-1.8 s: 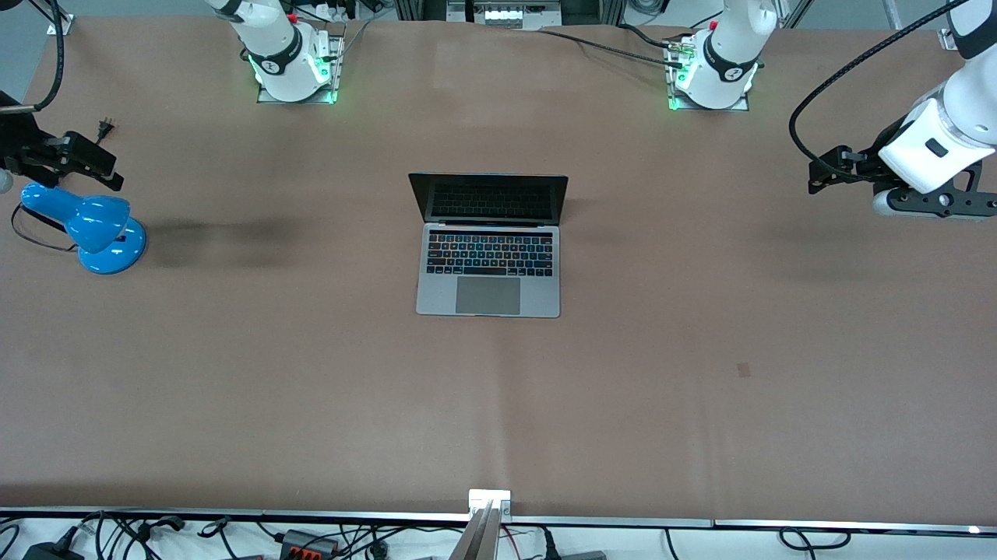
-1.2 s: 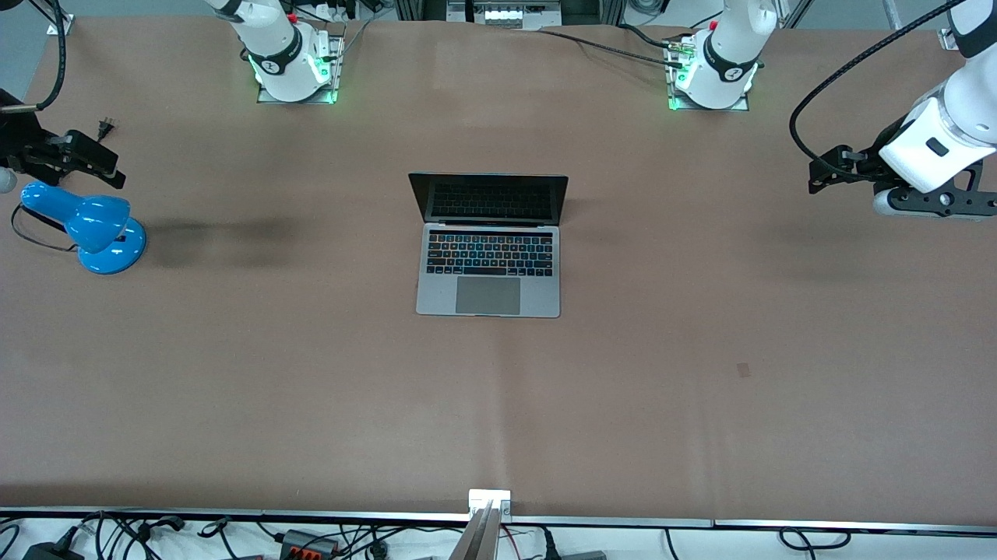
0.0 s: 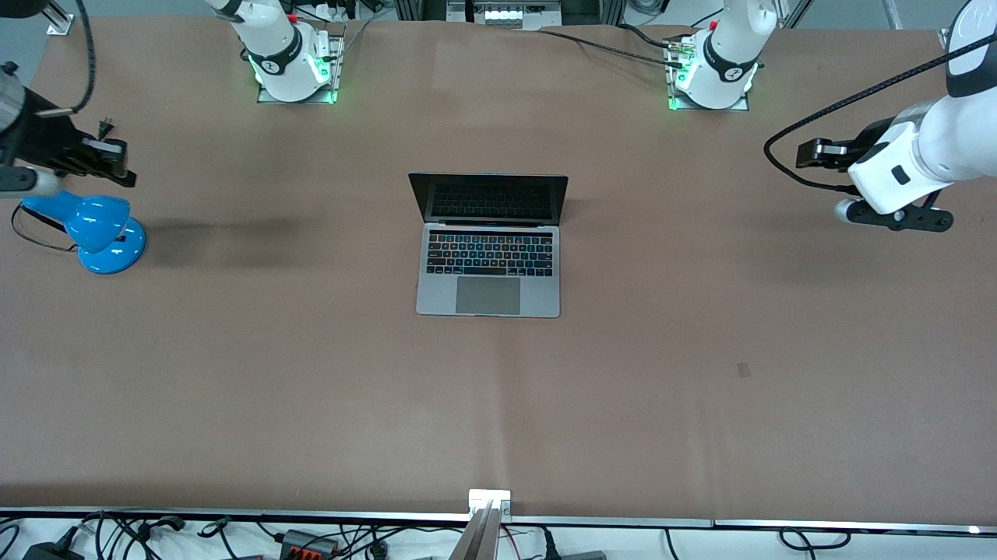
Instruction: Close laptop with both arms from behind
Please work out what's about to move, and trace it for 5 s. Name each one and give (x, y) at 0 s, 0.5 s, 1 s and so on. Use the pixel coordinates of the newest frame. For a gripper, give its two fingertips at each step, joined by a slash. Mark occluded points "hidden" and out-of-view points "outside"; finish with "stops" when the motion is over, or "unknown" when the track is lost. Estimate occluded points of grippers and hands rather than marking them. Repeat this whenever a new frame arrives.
silver laptop: (489, 246) (489, 246) (489, 246) (489, 246) (489, 246) (489, 246) (489, 246) (489, 252) (489, 262) (489, 268) (489, 270)
robot's left gripper: (798, 162)/(840, 167) (766, 173)/(768, 173) (691, 161)/(692, 161) (652, 142)/(653, 143) (595, 144)/(596, 145) (553, 139)/(553, 139) (543, 163)/(544, 164) (535, 191)/(535, 192) (536, 202)/(536, 203) (544, 226)/(544, 226) (546, 259)/(546, 259)
robot's right gripper: (133, 183)/(133, 183) (197, 192)/(198, 192) (270, 179)/(271, 179) (375, 147)/(375, 147) (409, 145)/(410, 145) (416, 150)/(416, 150) (423, 165)/(423, 165) (425, 181)/(426, 181) (428, 202)/(428, 202) (427, 225)/(428, 225) (425, 248)/(425, 248)

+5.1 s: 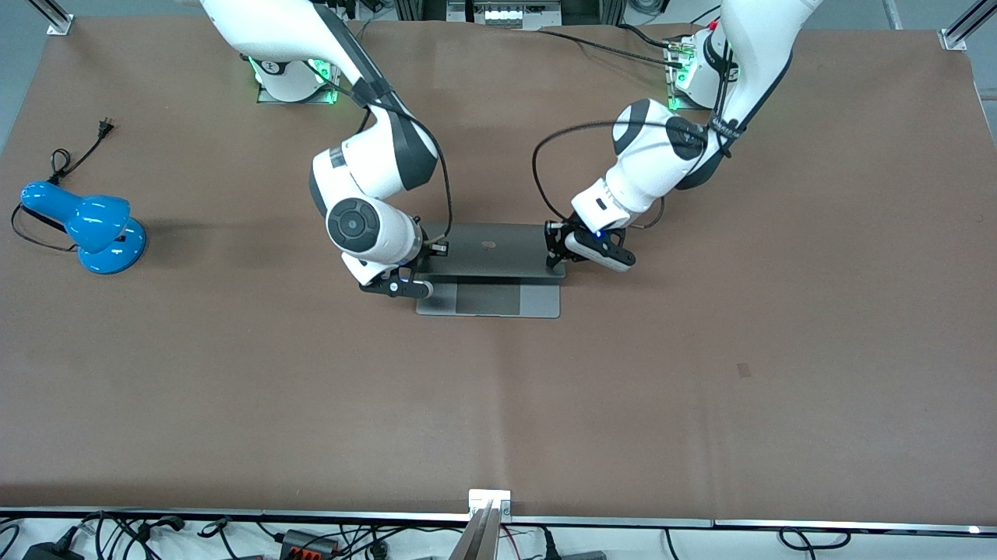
robot's left gripper: (546, 264)/(546, 264) (542, 291)/(542, 292) (537, 293)/(537, 293) (537, 293)/(537, 293) (545, 299)/(545, 299) (547, 298)/(547, 298) (557, 289)/(557, 290) (589, 264)/(589, 264) (668, 239)/(669, 239) (729, 221)/(738, 224) (759, 207)/(806, 218)
robot's right gripper: (426, 251)/(426, 251) (430, 274)/(431, 274) (432, 281)/(432, 281) (432, 282)/(433, 282) (433, 283)/(434, 283) (417, 287)/(417, 287) (380, 282)/(381, 283) (318, 274)/(319, 274) (267, 271)/(287, 272) (203, 264)/(260, 267) (143, 269)/(204, 277)

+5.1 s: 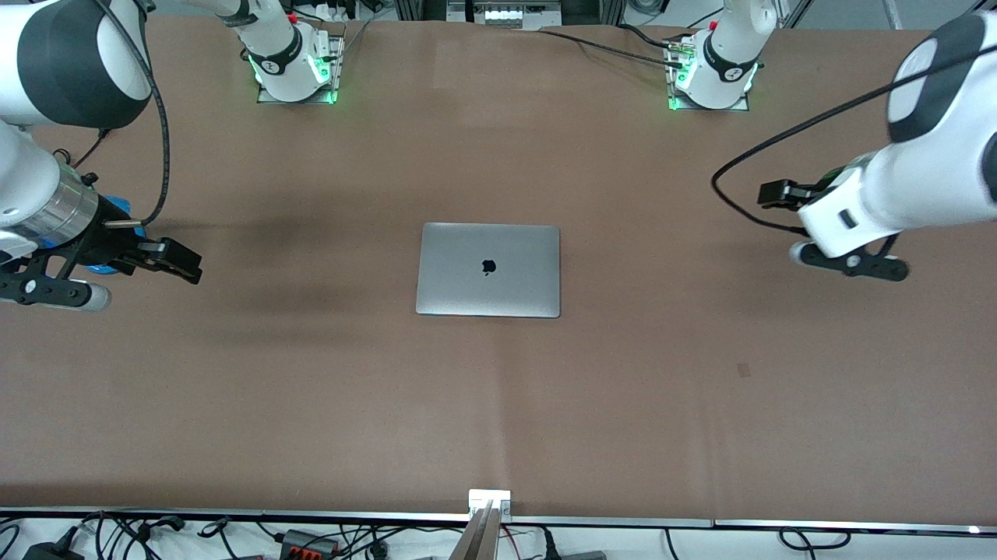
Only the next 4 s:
robot's left gripper: (766, 202)/(824, 213) (843, 213)/(910, 215) (823, 192)/(884, 194) (820, 203)/(880, 203) (826, 184)/(885, 182) (838, 179)/(899, 176) (840, 187)/(902, 185) (838, 188)/(900, 186) unknown
robot's right gripper: (136, 270)/(196, 278) (73, 269)/(130, 278) (34, 260)/(96, 266) (29, 254)/(92, 259) (49, 231)/(110, 234) (64, 190)/(123, 194) stops

